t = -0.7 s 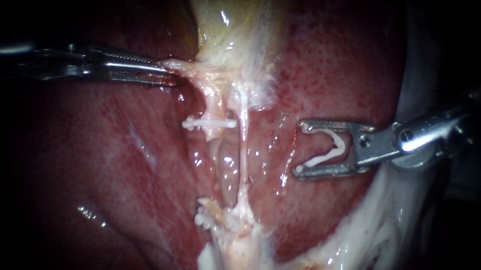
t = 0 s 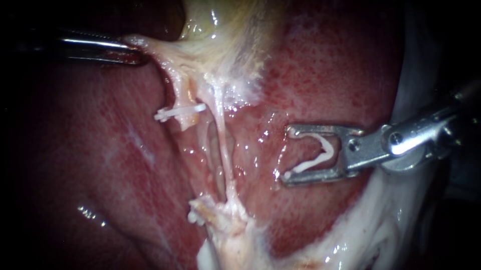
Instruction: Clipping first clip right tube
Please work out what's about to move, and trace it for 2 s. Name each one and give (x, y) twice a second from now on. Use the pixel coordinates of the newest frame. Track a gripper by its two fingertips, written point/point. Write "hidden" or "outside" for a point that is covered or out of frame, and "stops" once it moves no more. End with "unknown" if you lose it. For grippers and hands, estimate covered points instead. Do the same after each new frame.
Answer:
white V-shaped surgical clip: (311, 153) (273, 174) (246, 179) (233, 190) (227, 195)
right gripper: (286, 130)/(283, 180) (249, 154)/(245, 201) (221, 161)/(218, 204) (205, 174)/(206, 215) (198, 187)/(201, 213)

